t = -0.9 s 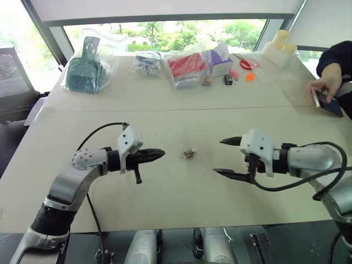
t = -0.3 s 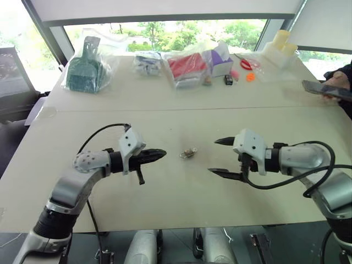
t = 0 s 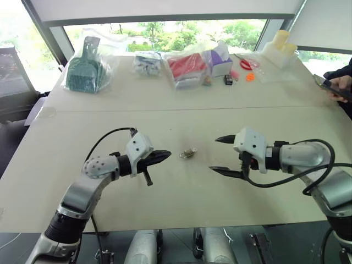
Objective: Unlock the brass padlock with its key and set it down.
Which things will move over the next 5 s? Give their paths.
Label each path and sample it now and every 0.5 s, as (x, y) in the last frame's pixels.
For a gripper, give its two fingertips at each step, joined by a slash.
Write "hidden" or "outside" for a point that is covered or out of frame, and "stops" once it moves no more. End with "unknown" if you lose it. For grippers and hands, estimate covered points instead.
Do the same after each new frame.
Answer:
small brass padlock with key: (188, 153) (188, 153) (188, 153) (184, 156) (167, 154) (173, 141) (174, 139) (174, 138) (175, 136) (176, 133) (178, 131)
left gripper: (171, 152)/(171, 153) (179, 148)/(189, 165) (187, 144)/(198, 163) (186, 151)/(190, 159) (171, 150)/(173, 158) (176, 136)/(177, 144) (178, 135)/(178, 144) (181, 134)/(180, 143) (181, 132)/(180, 141) (181, 129)/(180, 137) (181, 127)/(181, 135)
right gripper: (215, 140)/(208, 167) (213, 141)/(206, 167) (214, 142)/(205, 168) (212, 139)/(204, 166) (200, 131)/(196, 160) (185, 119)/(184, 145) (183, 128)/(183, 143) (181, 136)/(181, 141) (180, 132)/(181, 140) (178, 121)/(179, 139) (175, 116)/(177, 139)

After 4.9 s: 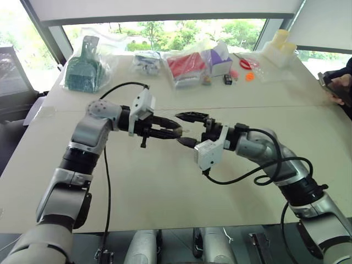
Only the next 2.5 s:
small brass padlock with key: (178, 131) (177, 130) (176, 130) (179, 132) (183, 136) (187, 139)
left gripper: (181, 127)/(181, 135) (177, 126)/(177, 133) (172, 125)/(173, 130) (169, 132)/(169, 134) (164, 141)/(164, 143) (158, 150)/(158, 152)
right gripper: (175, 116)/(177, 139) (175, 120)/(177, 136) (174, 125)/(177, 133) (177, 128)/(180, 135) (182, 132)/(184, 139) (186, 136)/(188, 143)

